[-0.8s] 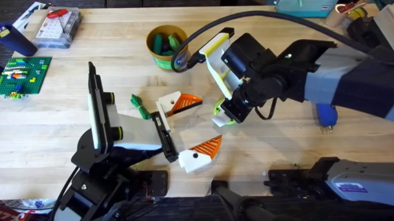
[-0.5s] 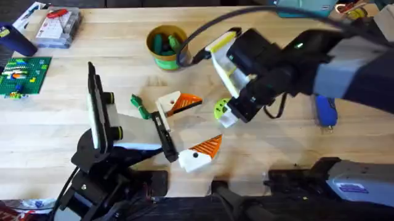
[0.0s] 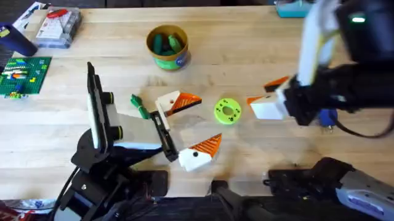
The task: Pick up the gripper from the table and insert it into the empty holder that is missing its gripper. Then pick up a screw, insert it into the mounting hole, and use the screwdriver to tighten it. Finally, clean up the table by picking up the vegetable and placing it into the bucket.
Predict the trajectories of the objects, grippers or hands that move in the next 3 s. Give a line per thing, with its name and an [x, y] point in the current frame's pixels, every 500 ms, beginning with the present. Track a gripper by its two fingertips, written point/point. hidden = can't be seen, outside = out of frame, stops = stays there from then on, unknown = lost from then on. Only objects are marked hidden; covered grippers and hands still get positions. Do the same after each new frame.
robot's right gripper: [247, 100]/[261, 89] [251, 110]/[265, 102] [234, 112]/[246, 104] [225, 118]/[232, 113] [227, 119]/[230, 116] [229, 120]/[229, 120] [230, 117]/[230, 117]

